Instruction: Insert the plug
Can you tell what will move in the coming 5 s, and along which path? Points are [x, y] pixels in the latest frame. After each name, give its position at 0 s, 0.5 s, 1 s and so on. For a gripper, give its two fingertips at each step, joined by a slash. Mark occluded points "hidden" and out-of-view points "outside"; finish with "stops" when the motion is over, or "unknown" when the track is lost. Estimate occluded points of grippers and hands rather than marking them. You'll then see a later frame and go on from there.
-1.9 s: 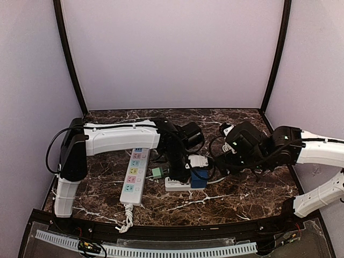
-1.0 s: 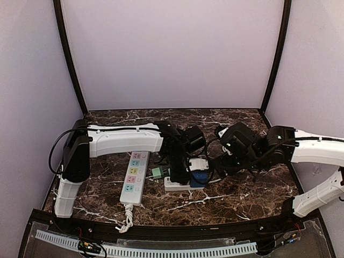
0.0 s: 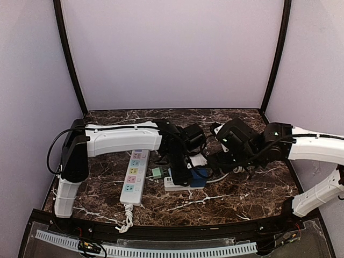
small white power strip: [184, 184] [184, 184] [184, 184] [184, 184] [184, 184] [185, 184] [186, 183] [190, 182] [200, 182] [210, 183] [213, 183]
dark blue cube adapter: [198, 176] [198, 176] [198, 176] [198, 176] [198, 176] [199, 176] [200, 176] [204, 176] [214, 177] [225, 178] [228, 179]
pink plug: hidden [184, 180] [184, 180] [184, 180] [184, 180] [185, 180] [186, 180] [190, 179] [200, 179] [211, 180] [214, 181]
robot's left gripper: [184, 172]/[187, 186] [172, 160]/[181, 177] [161, 155]/[177, 158] [171, 173]/[182, 173] [175, 179]/[183, 179] [178, 178]/[184, 178] [180, 179]/[184, 179] [184, 177]/[188, 177] [192, 177]/[197, 177] [208, 179]/[214, 180] [194, 169]/[210, 173]
robot's right gripper: [208, 163]/[230, 150] [204, 144]/[228, 140] [212, 152]/[234, 153] [210, 161]/[231, 163] [211, 165]/[232, 167] [214, 167]/[235, 171] [214, 169]/[235, 172] [213, 170]/[234, 173] [215, 163]/[236, 165] [228, 159]/[249, 161] [229, 143]/[251, 144]

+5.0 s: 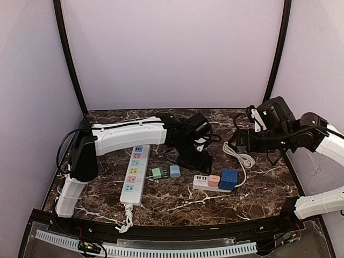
light blue plug: [175, 171] [175, 171] [175, 171] [175, 171] [175, 171] [175, 171] [175, 171] [179, 160] [187, 125] [185, 122] [188, 121]
robot's left gripper: [194, 169]/[210, 173] [150, 148]/[171, 153] [124, 151]/[144, 157] [120, 154]/[140, 159] [122, 154]/[141, 159] [123, 155]/[142, 160] [123, 155]/[142, 160] [125, 154]/[144, 158] [128, 134]/[151, 136] [151, 120]/[171, 118] [172, 119]/[188, 117]
robot's right gripper: [229, 143]/[251, 144] [204, 145]/[226, 143] [175, 147]/[195, 147] [171, 168]/[191, 165] [169, 169]/[185, 167] [170, 169]/[180, 168] [169, 170]/[179, 169] [175, 160]/[184, 161] [182, 121]/[187, 129] [184, 114]/[187, 125] [188, 116]/[189, 127]

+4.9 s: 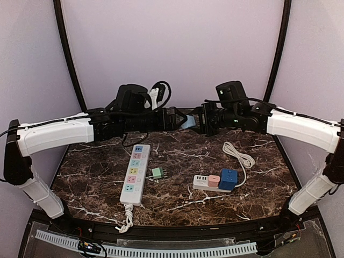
light blue plug: [188, 121] [189, 120] [190, 119] [189, 120] [186, 124] [164, 123] [138, 133] [128, 140] [130, 154] [132, 158] [134, 159]
robot's left gripper: [170, 120]/[186, 118] [183, 120]/[194, 119] [186, 119]/[195, 117] [189, 118]/[193, 117] [184, 125]/[189, 124] [161, 122]/[167, 122] [134, 132]/[139, 133] [124, 139]/[129, 140] [129, 154]/[134, 155] [132, 159]/[137, 160] [133, 160]/[138, 161]
robot's right gripper: [188, 116]/[189, 127] [188, 114]/[189, 125] [191, 113]/[191, 124] [191, 111]/[192, 124] [194, 102]/[198, 130] [210, 126]/[221, 148] [210, 127]/[228, 142] [215, 136]/[235, 146] [218, 140]/[239, 147] [216, 138]/[238, 142] [218, 139]/[239, 139]

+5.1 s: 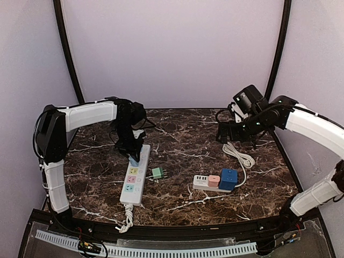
robot's left gripper: [133, 160]/[138, 161] [133, 159]/[138, 160] [132, 159]/[137, 160] [132, 159]/[137, 160] [132, 160]/[137, 160] [133, 160]/[138, 160] [134, 162]/[139, 162] [134, 162]/[139, 162] [134, 162]/[139, 162] [133, 161]/[139, 162] [126, 152]/[145, 155]
robot's right gripper: [217, 139]/[239, 138] [216, 139]/[238, 138] [216, 139]/[237, 138] [215, 139]/[237, 139] [215, 139]/[237, 139] [215, 139]/[237, 139] [216, 139]/[238, 139] [217, 140]/[238, 140] [219, 142]/[241, 143] [224, 142]/[246, 145] [223, 134]/[243, 135]

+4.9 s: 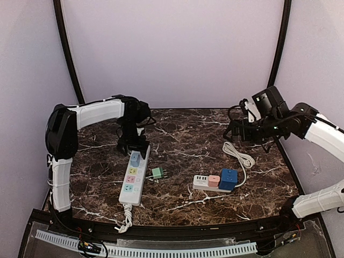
green plug: [158, 173] [158, 173] [158, 173] [158, 173] [158, 173] [158, 173] [158, 173] [159, 174] [165, 172] [164, 160] [167, 150]
robot's left gripper: [127, 155]/[145, 158] [110, 135]/[131, 138] [98, 149]/[120, 151] [101, 149]/[122, 150] [105, 145]/[126, 146] [105, 145]/[126, 146] [108, 145]/[128, 147] [109, 145]/[129, 147] [100, 137]/[122, 142] [94, 136]/[116, 139] [97, 132]/[118, 132]
robot's right gripper: [224, 135]/[245, 137] [205, 140]/[220, 132] [191, 171]/[195, 149] [184, 184]/[182, 163] [171, 180]/[170, 162] [163, 180]/[162, 165] [161, 178]/[161, 169] [162, 179]/[162, 171] [168, 177]/[169, 169] [166, 165]/[169, 157] [167, 157]/[173, 150]

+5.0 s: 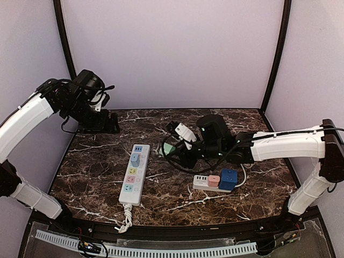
green plug: [167, 149] [181, 144] [178, 148] [173, 140] [171, 140] [170, 141] [169, 140] [170, 141] [170, 143] [156, 153] [131, 166]
robot's left gripper: [98, 132]/[119, 131] [130, 119]/[146, 114] [153, 130]/[164, 122] [161, 145]/[170, 137] [168, 142]/[174, 135] [169, 143]/[174, 136] [169, 142]/[171, 139] [170, 143]/[173, 140] [168, 145]/[171, 142] [152, 154]/[156, 152] [127, 167]/[132, 168]
robot's right gripper: [168, 157]/[173, 149] [181, 151]/[187, 143] [179, 156]/[184, 147] [174, 148]/[178, 139] [173, 147]/[177, 139] [172, 147]/[176, 138] [171, 146]/[175, 137] [170, 151]/[180, 133] [182, 156]/[195, 136] [184, 158]/[198, 140] [183, 158]/[199, 143]

